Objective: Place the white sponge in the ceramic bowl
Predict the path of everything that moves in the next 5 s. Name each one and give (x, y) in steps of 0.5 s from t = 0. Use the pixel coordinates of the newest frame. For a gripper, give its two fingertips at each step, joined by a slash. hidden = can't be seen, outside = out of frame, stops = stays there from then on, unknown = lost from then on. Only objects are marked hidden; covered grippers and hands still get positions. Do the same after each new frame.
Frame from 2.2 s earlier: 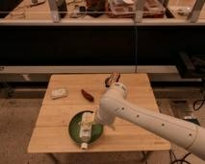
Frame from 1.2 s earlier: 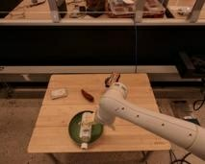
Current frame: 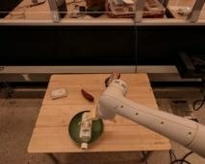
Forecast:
robot's right gripper: (112, 122)/(89, 120) (109, 104)/(88, 111) (104, 92)/(87, 106) (104, 89)/(87, 103) (92, 78)/(82, 95) (81, 77)/(77, 95) (81, 78)/(79, 95) (71, 81)/(70, 97) (62, 84)/(62, 101) (62, 86)/(63, 101) (61, 90)/(62, 97)

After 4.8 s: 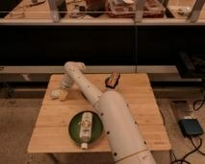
white sponge: (59, 94) (62, 93) (81, 87) (90, 95) (93, 98) (96, 103) (102, 117) (101, 127) (99, 131) (99, 129) (98, 127)
robot's right gripper: (61, 89)/(62, 100) (64, 90)/(65, 93) (83, 88)/(83, 89) (96, 95)/(96, 96) (98, 99)/(98, 100) (101, 103)/(102, 104) (107, 113)/(107, 115) (107, 126)/(107, 127) (103, 126)/(104, 133) (97, 116)/(100, 133) (96, 114)/(97, 131)

